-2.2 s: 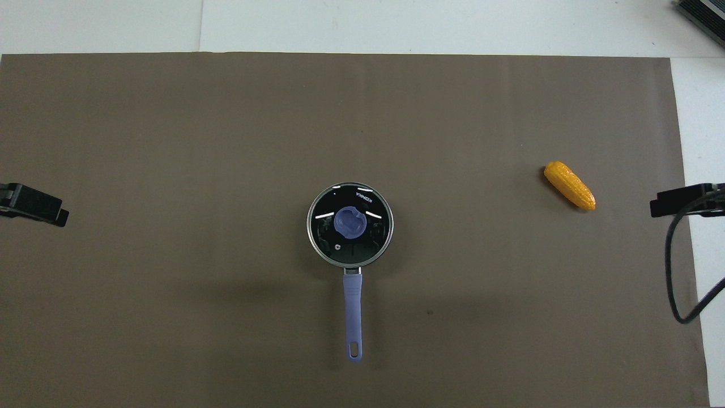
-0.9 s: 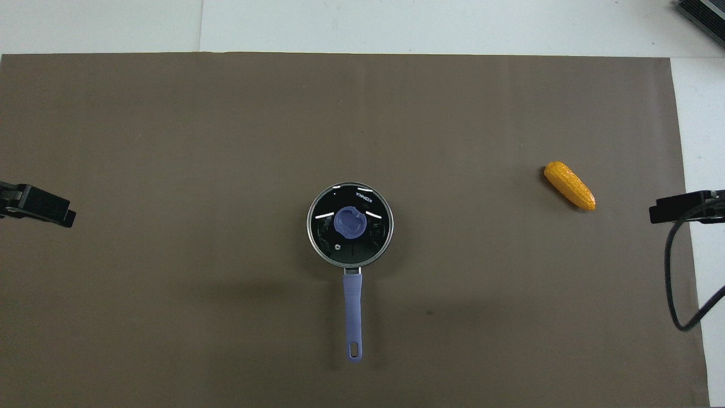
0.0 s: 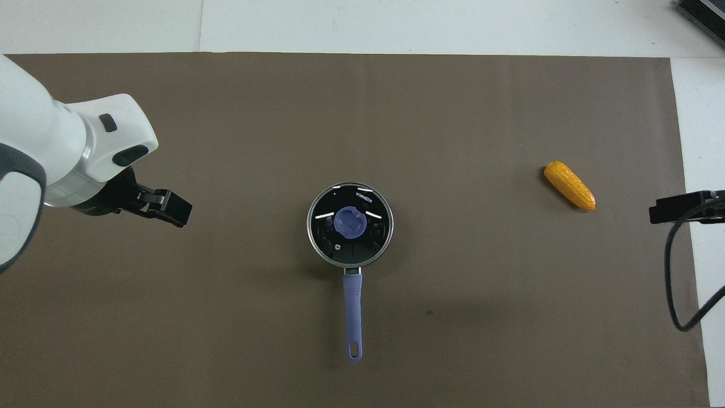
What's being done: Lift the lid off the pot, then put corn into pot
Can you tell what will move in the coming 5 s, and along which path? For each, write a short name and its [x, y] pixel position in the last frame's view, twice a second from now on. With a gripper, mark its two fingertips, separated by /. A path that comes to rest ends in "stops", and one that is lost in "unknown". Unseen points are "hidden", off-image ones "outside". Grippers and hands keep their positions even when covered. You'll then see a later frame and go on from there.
glass lid with blue knob: [350, 224] [350, 224] [350, 224] [350, 224] [350, 224] [350, 224] [350, 224] [349, 223] [336, 214] [272, 187] [205, 179]
robot's left gripper: [178, 218]/[120, 206] [227, 214]/[171, 204] [292, 212]/[240, 207] [343, 212]/[296, 212] [369, 217]/[324, 218] [370, 219]/[326, 221] [369, 221]/[327, 223] [361, 225]/[333, 227] [344, 208]/[321, 211] [279, 184]/[256, 186] [212, 175]/[188, 176]
robot's right gripper: [724, 213]/[657, 215] [724, 213]/[657, 215] [724, 213]/[657, 215] [724, 216]/[657, 217] [724, 216]/[656, 218] [724, 218]/[656, 220] outside/[657, 220] outside/[670, 221] [678, 185]/[622, 192] [601, 147]/[565, 169] [576, 166]/[550, 193]

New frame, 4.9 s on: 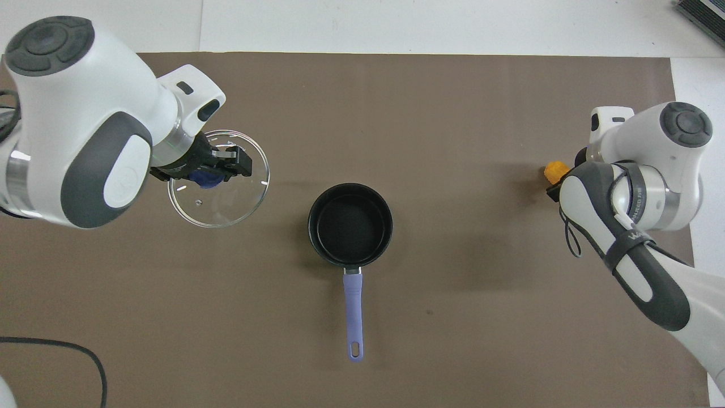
glass lid with blue knob: [219, 178] [151, 186] [113, 216] [107, 246] [118, 252] stops
yellow corn cob: [570, 186] [570, 186] [574, 182] [590, 176] [554, 183] [463, 191] [390, 204] [345, 220] [349, 227] [353, 228] [358, 228]
robot's left gripper: [228, 177]/[205, 178] [159, 185]/[136, 183] [118, 218]/[96, 215] [112, 247]/[92, 244] [124, 254]/[106, 252] [133, 253]/[103, 249] [127, 242]/[87, 237] [137, 219]/[94, 217] [138, 204]/[90, 202] [123, 195]/[70, 192] [95, 201]/[36, 197]
robot's right gripper: [578, 163]/[552, 190] [574, 176]/[556, 195] [573, 173]/[562, 182] [595, 169]/[577, 175] [567, 174]/[547, 177] [467, 185]/[447, 185] [392, 192]/[373, 192] [352, 216]/[335, 217] [358, 226]/[342, 226] [367, 223]/[337, 225] [390, 202]/[347, 201]

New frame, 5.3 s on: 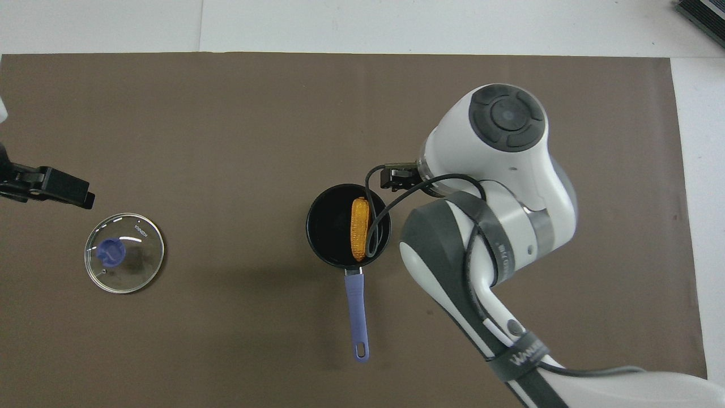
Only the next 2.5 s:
robot's right gripper: [444, 187]/[396, 185] [577, 187]/[521, 185] [679, 201]/[614, 197] outside/[662, 193] [713, 205]/[643, 206] [715, 207]/[646, 210]

